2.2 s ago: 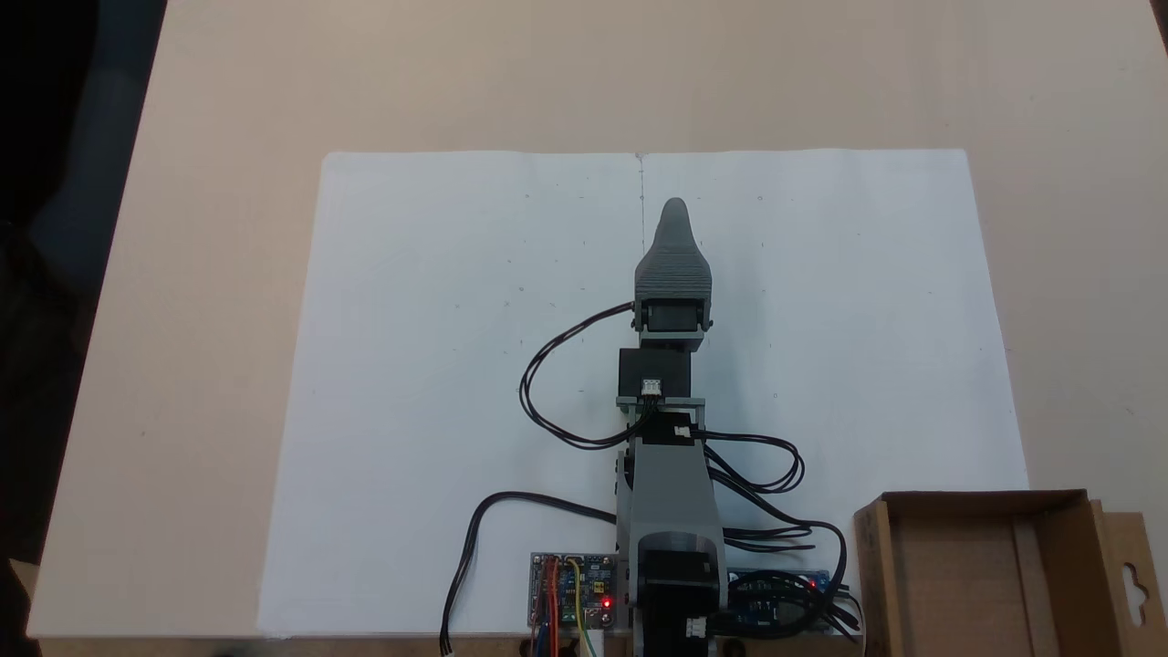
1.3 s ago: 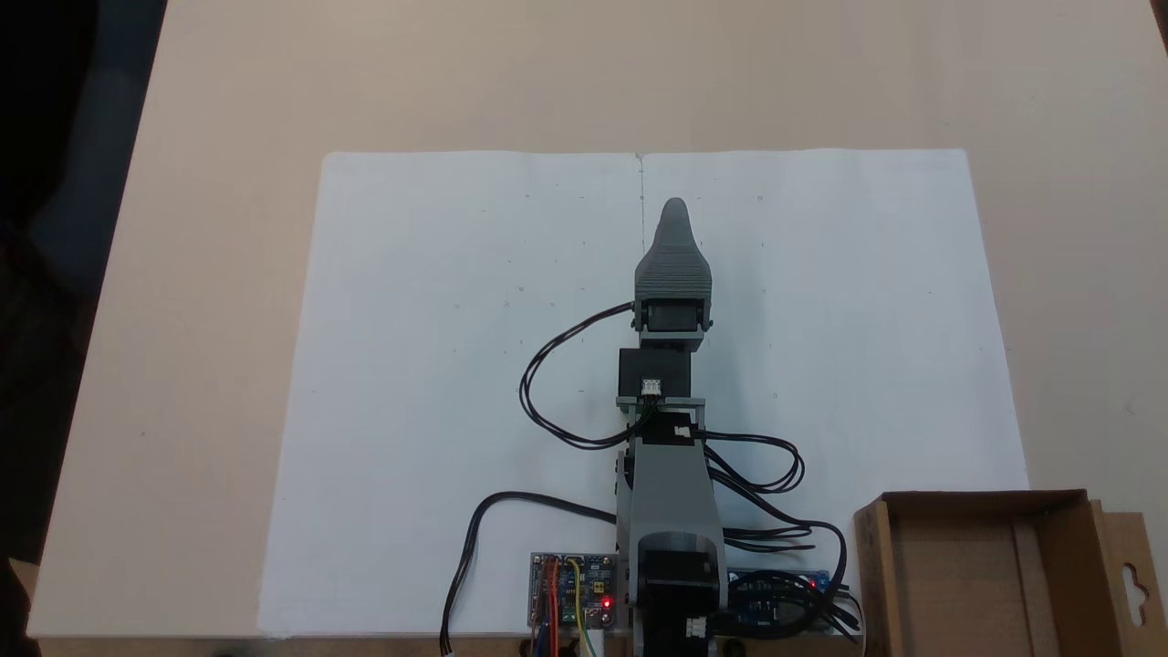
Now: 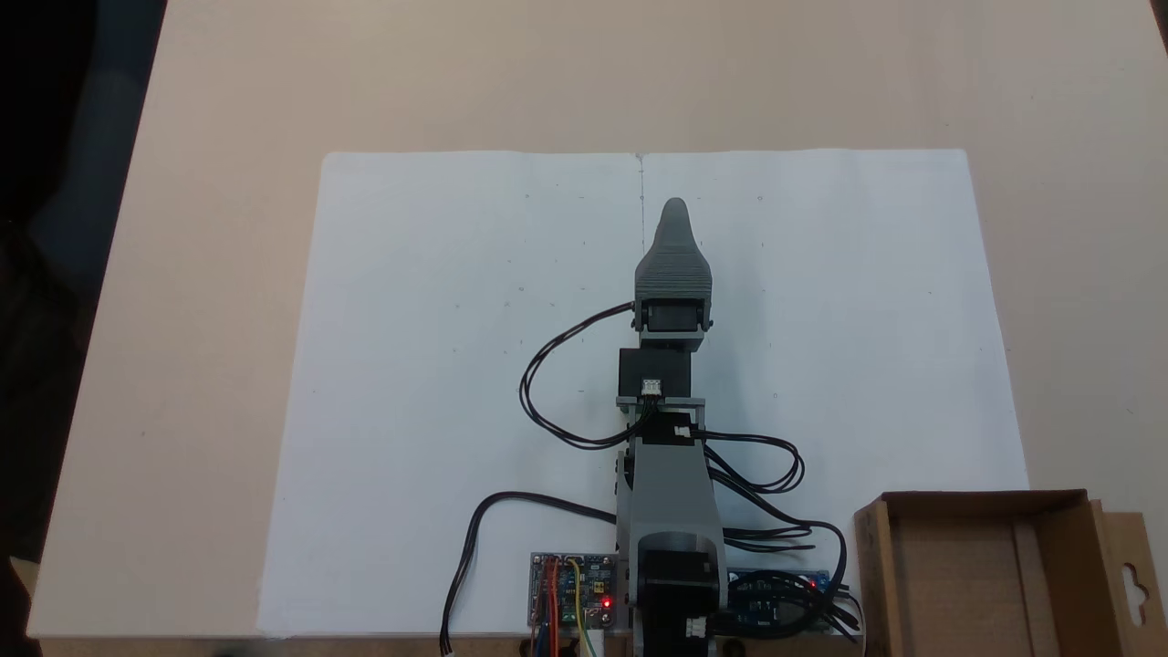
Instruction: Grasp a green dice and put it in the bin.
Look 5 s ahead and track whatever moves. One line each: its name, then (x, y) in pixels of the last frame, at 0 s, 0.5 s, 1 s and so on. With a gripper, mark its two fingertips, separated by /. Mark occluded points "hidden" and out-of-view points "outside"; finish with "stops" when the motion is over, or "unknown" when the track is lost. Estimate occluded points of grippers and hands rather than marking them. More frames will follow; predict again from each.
robot gripper: (675, 201)/(673, 217) (675, 200)/(673, 217) (676, 185)/(675, 201) (680, 125)/(678, 142) (675, 113)/(673, 130) (670, 210)/(670, 227) (671, 310)/(671, 330) (665, 359)/(666, 389) (660, 354)/(664, 406) (659, 347)/(662, 411) (652, 343)/(659, 410)

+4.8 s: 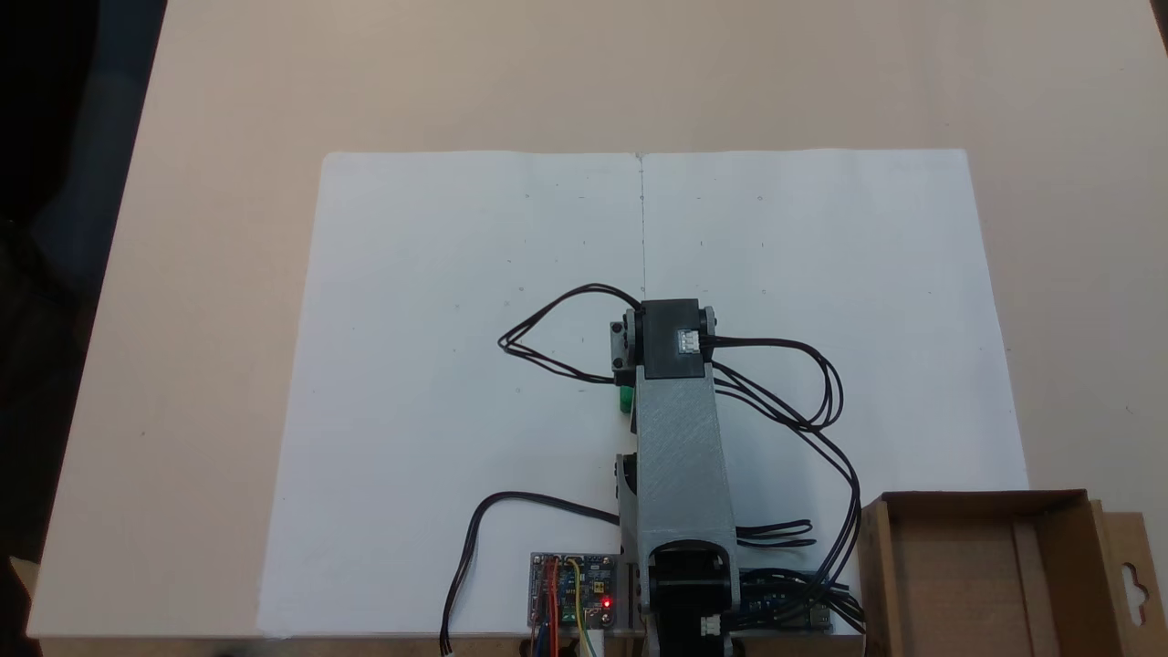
robot gripper: (657, 341)/(662, 411) (644, 347)/(653, 409) (644, 352)/(652, 409) (646, 360)/(653, 407) stops

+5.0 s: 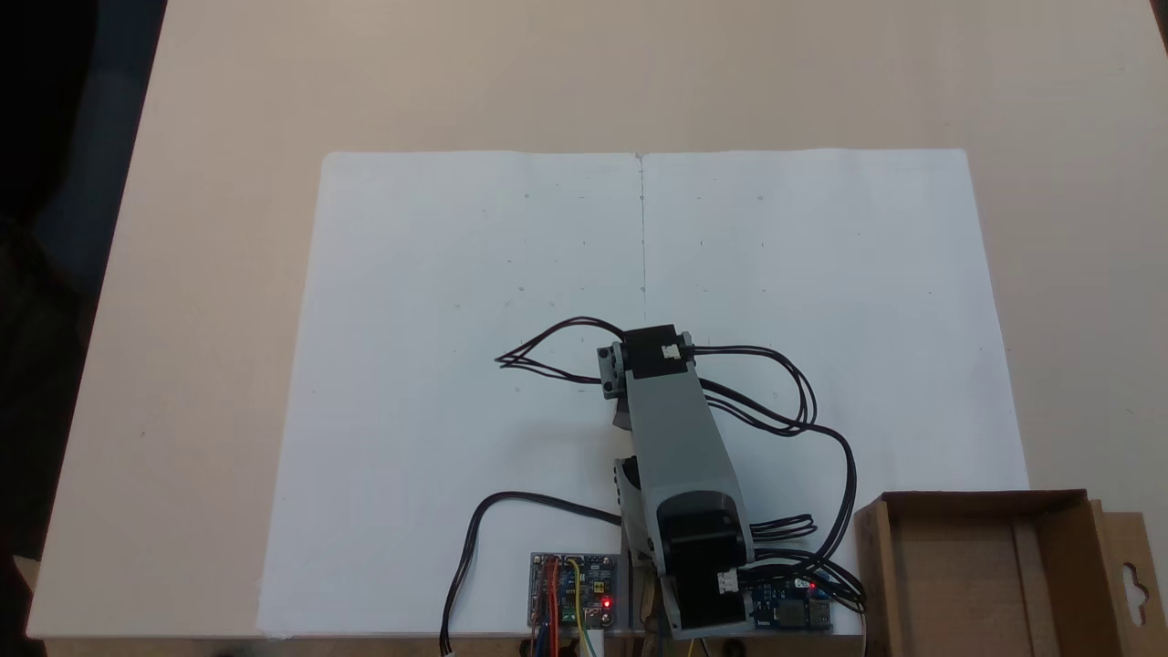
robot gripper: (644, 365)/(652, 411) (664, 327)/(662, 369) (699, 274)/(688, 314) (803, 302)/(776, 334) (930, 397)/(890, 407) (975, 450)/(933, 452) (1018, 508)/(976, 504) (1030, 559)/(983, 553) (1036, 545)/(974, 539) (1089, 424)/(1028, 439) (989, 294)/(945, 319)

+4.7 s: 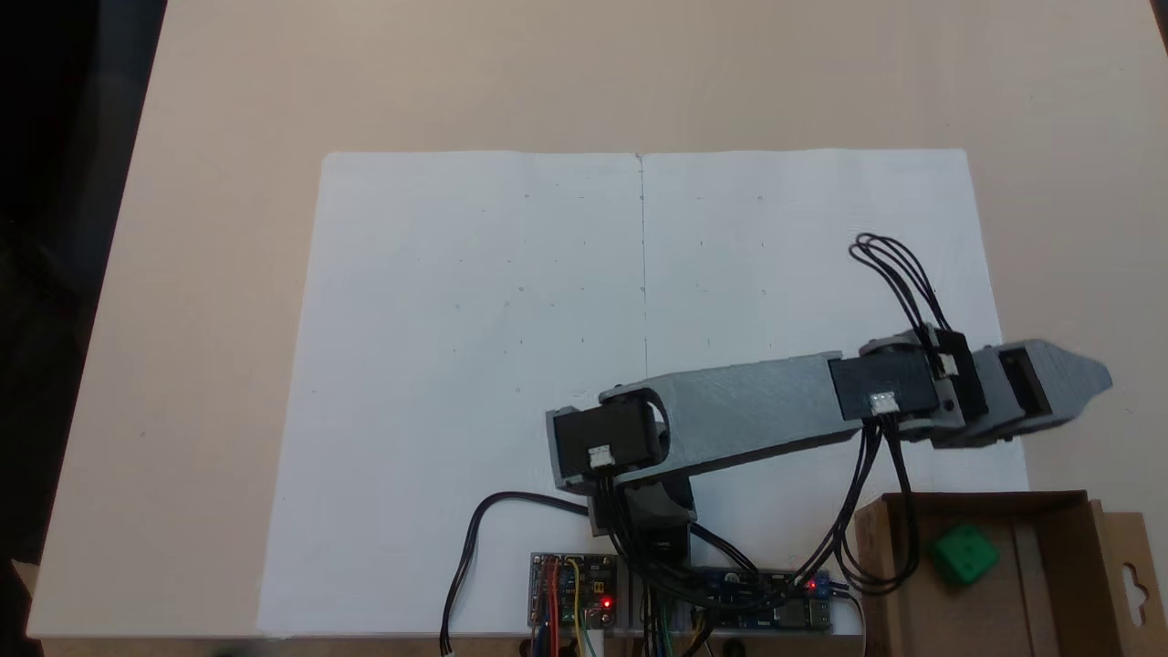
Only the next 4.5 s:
robot gripper: (1110, 376)/(1049, 400) (908, 239)/(876, 266) (706, 102)/(703, 131) (693, 157)/(690, 180) (680, 212)/(678, 229) (677, 224)/(676, 239) (681, 207)/(679, 223) (679, 201)/(678, 217) (674, 201)/(673, 217) (668, 201)/(668, 217)

